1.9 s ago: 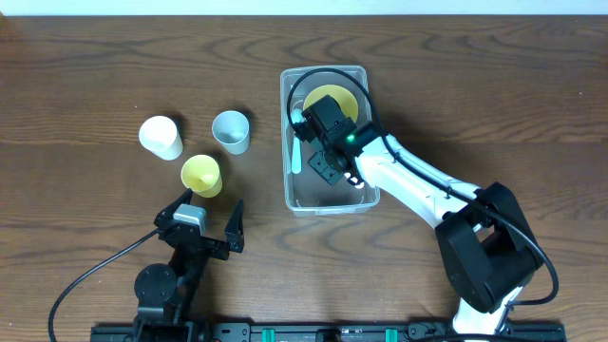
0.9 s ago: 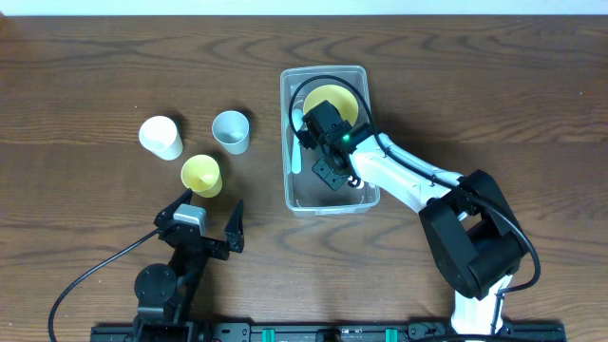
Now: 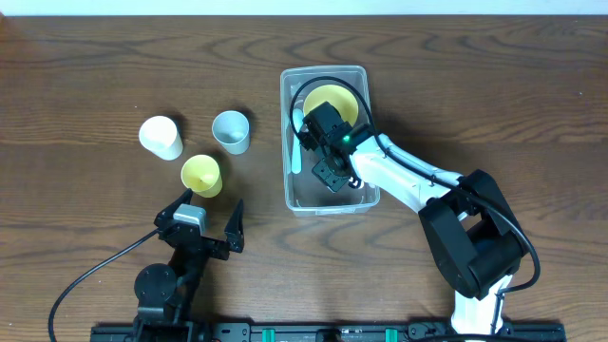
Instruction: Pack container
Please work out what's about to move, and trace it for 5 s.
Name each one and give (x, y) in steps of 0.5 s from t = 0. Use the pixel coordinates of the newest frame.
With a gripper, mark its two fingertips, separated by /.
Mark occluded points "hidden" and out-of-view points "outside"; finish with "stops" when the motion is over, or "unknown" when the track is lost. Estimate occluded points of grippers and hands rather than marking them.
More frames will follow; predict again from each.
white plastic fork: (336, 169) (335, 169) (331, 170) (329, 162) (315, 146) (292, 134) (297, 144) stops
robot's left gripper: (192, 189)/(240, 201) (192, 189)/(240, 201) (192, 189)/(240, 201) (192, 189)/(240, 201) (192, 189)/(240, 201) (192, 189)/(240, 201) (192, 189)/(240, 201) (192, 189)/(240, 201) (192, 189)/(240, 201) (192, 189)/(240, 201) (182, 184)/(232, 190)
robot's right gripper: (329, 177)/(346, 160) (327, 178)/(341, 165) (329, 173)/(335, 168) (330, 167)/(333, 163) (310, 149)/(314, 145) (287, 134)/(294, 131) (270, 125)/(295, 117) (263, 122)/(308, 106) (448, 67)/(502, 88) (521, 91)/(565, 129) (520, 91)/(563, 130)

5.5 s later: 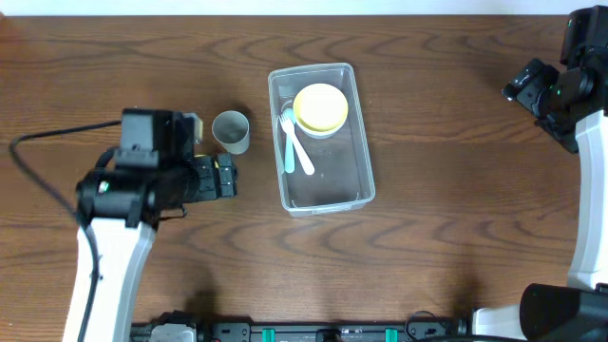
yellow cup: hidden hidden hidden (201, 176) (201, 176) (201, 176) (207, 171) (237, 148) (266, 125) hidden hidden
robot's left gripper: (186, 174)/(235, 170) (202, 177)/(244, 173) (210, 175)/(236, 173) (205, 175)/(229, 174) (207, 171)/(224, 170) (204, 169)/(223, 169) (211, 173)/(219, 173) (214, 173)/(215, 173) (269, 130)/(270, 130) (335, 142)/(336, 142) (344, 159)/(345, 159)

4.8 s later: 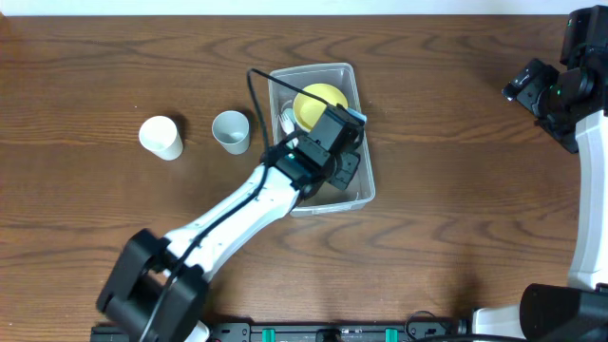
robot's left gripper: (344, 155)/(345, 156) (349, 152)/(350, 153) (341, 149)/(358, 158) (327, 110)/(353, 123) (230, 96)/(262, 99) (222, 123)/(250, 127) (230, 128)/(251, 131) (238, 137)/(250, 139) (242, 141)/(245, 141) (243, 140)/(244, 140) (236, 114)/(237, 114)

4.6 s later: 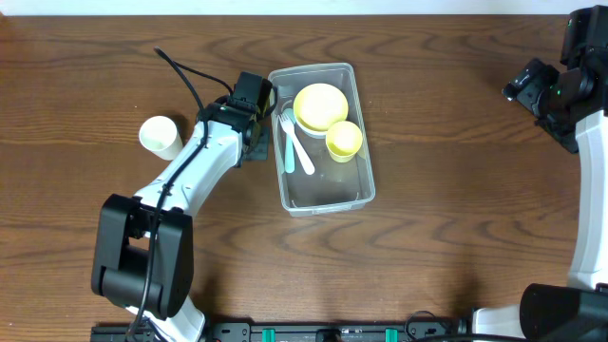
robot's left gripper: (242, 144)/(243, 144) (238, 113)/(240, 113) (305, 161)/(306, 162) (323, 179)/(324, 179) (331, 162)/(332, 163) (324, 158)/(325, 159) (313, 174)/(313, 174) (310, 186)/(311, 186) (302, 181)/(320, 193) (301, 176)/(319, 188) (217, 86)/(250, 89)

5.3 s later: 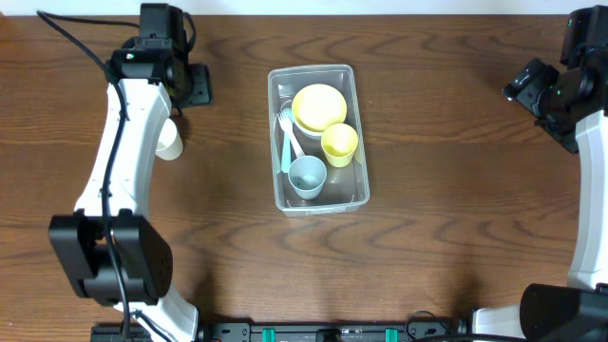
white cup: (161, 138) (161, 138) (164, 143) (171, 153) hidden hidden (345, 181) stops
robot's left gripper: (171, 93)/(203, 90) (170, 137)/(199, 132) (178, 138)/(182, 137) (186, 144)/(187, 143) (248, 114)/(249, 114) (340, 170)/(340, 171) (354, 183)/(355, 184) (355, 183)/(358, 185) (354, 182)/(360, 185) (266, 136)/(309, 155) (144, 123)/(203, 124)

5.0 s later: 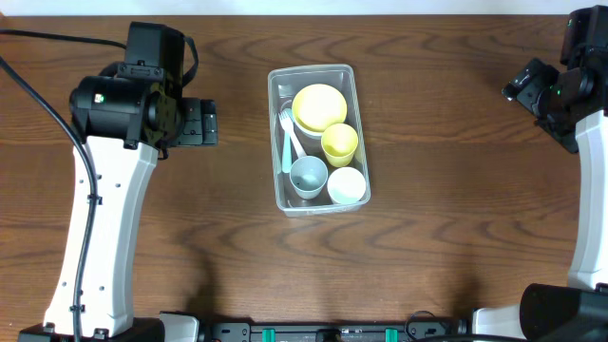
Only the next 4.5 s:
robot's left gripper: (144, 123)/(203, 124) (140, 122)/(200, 123) (82, 94)/(154, 82) (151, 150)/(208, 153) (177, 178)/(226, 184) (183, 190)/(230, 194) stops
robot's right gripper: (520, 92)/(563, 130) (520, 92)/(563, 130) (520, 92)/(563, 130) (520, 92)/(563, 130) (520, 92)/(562, 130) (520, 92)/(562, 130) (520, 92)/(562, 130) (520, 92)/(562, 130) (520, 92)/(562, 130) (503, 88)/(553, 126)

